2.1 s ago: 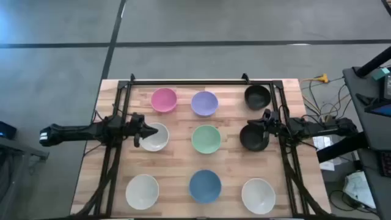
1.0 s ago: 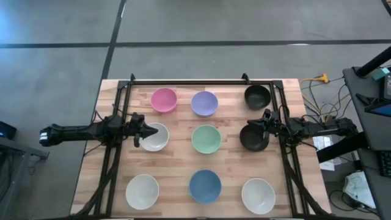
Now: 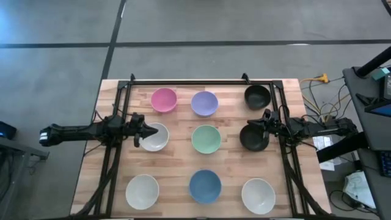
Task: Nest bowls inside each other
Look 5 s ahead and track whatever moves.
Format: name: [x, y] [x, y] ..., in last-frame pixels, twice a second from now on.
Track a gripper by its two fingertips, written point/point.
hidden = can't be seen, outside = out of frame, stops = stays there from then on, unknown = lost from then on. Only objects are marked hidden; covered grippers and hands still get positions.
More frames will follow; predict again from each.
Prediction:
black bowl: [254, 137] [254, 137] [254, 137] [254, 137] [254, 137] [254, 137] [254, 137] [241, 136] [229, 135] [208, 130] [206, 135]
robot's left gripper: [159, 132]/[159, 132] [159, 132]/[159, 132] [146, 102]/[146, 102] [121, 88]/[121, 88] [152, 101]/[152, 101] [154, 94]/[154, 94] [165, 100]/[165, 100] [169, 103]/[169, 103] stops
robot's right gripper: [247, 121]/[247, 121] [257, 113]/[257, 113] [271, 95]/[271, 95] [228, 96]/[228, 96] [256, 110]/[256, 110] [253, 128]/[254, 126] [249, 128]/[247, 122] [248, 129]/[248, 128] [236, 131]/[236, 131] [213, 127]/[214, 127] [212, 132]/[212, 132]

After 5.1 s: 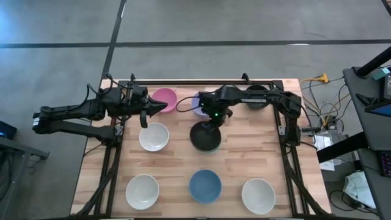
black bowl: [205, 136] [207, 137] [207, 140] [207, 142] stops

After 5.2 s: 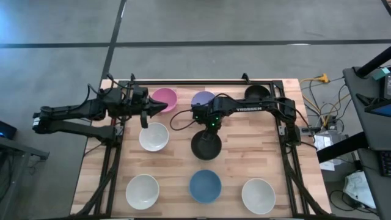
white bowl: [258, 196] [258, 196] [258, 196] [256, 193] [243, 177] [230, 162] [219, 151] [213, 148] [207, 145] stops
robot's left gripper: [168, 105]/[168, 105] [168, 105]/[168, 105] [168, 110]/[168, 110] [169, 113]/[169, 113] [173, 115]/[173, 115] [175, 113]/[175, 113] [178, 112]/[178, 112] [175, 111]/[175, 111] stops
robot's right gripper: [210, 134]/[211, 132] [208, 132]/[210, 128] [226, 150]/[227, 145] [249, 179]/[249, 174] [253, 180]/[252, 176] [244, 166]/[244, 166] [213, 131]/[213, 131] [211, 132]/[211, 132] [211, 134]/[211, 134] [210, 132]/[210, 132] [209, 133]/[210, 131]

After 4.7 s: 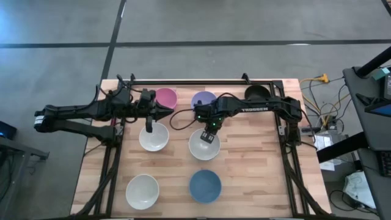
white bowl: [154, 137] [154, 137] [154, 137] [154, 137] [154, 137] [154, 137] [154, 137] [154, 137] [157, 143] [190, 129] [199, 129]
robot's left gripper: [174, 110]/[174, 110] [174, 110]/[174, 110] [174, 110]/[174, 110] [174, 110]/[174, 110] [174, 110]/[174, 110] [173, 114]/[173, 114] [153, 124]/[153, 124] [147, 125]/[151, 130] [151, 134]/[151, 134] [181, 122]/[181, 122] [198, 119]/[198, 119]
robot's right gripper: [209, 132]/[209, 131] [210, 133]/[210, 131] [210, 134]/[210, 134] [211, 135]/[211, 135] [210, 137]/[212, 134] [205, 129]/[207, 125] [223, 124]/[225, 121] [230, 123]/[231, 121] [232, 123]/[233, 121] [238, 126]/[239, 124] [246, 120]/[247, 118]

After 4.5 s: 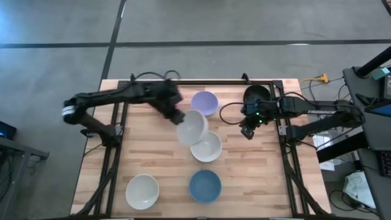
white bowl: [192, 128] [200, 129] [207, 132] [208, 141] [207, 143] stops
robot's left gripper: [184, 121]/[184, 121] [198, 120]/[198, 120] [198, 121]/[198, 121] [199, 131]/[199, 131] [199, 136]/[199, 136] [196, 135]/[196, 135] [195, 135]/[195, 135] [197, 135]/[197, 135] [196, 130]/[200, 134] [200, 134]/[200, 134] [199, 134]/[199, 134]
robot's right gripper: [239, 126]/[240, 124] [247, 119]/[247, 117] [251, 117]/[251, 115] stops

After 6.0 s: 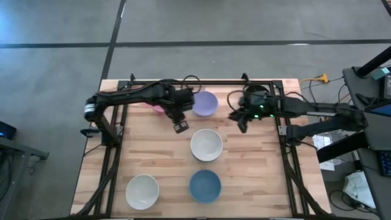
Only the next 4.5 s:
purple bowl: [205, 104] [205, 104] [206, 102] [209, 98] [205, 116] [199, 139] [203, 142] [207, 143] stops
robot's left gripper: [182, 119]/[182, 119] [163, 124]/[163, 124] [157, 126]/[157, 126] stops
robot's right gripper: [227, 117]/[228, 115] [211, 119]/[211, 112] [208, 119]/[208, 115] [207, 109]/[207, 109] [205, 131]/[205, 131] [204, 153]/[204, 153] [212, 155]/[212, 155] [215, 157]/[215, 156] [211, 160]/[210, 157] [208, 160]/[207, 156]

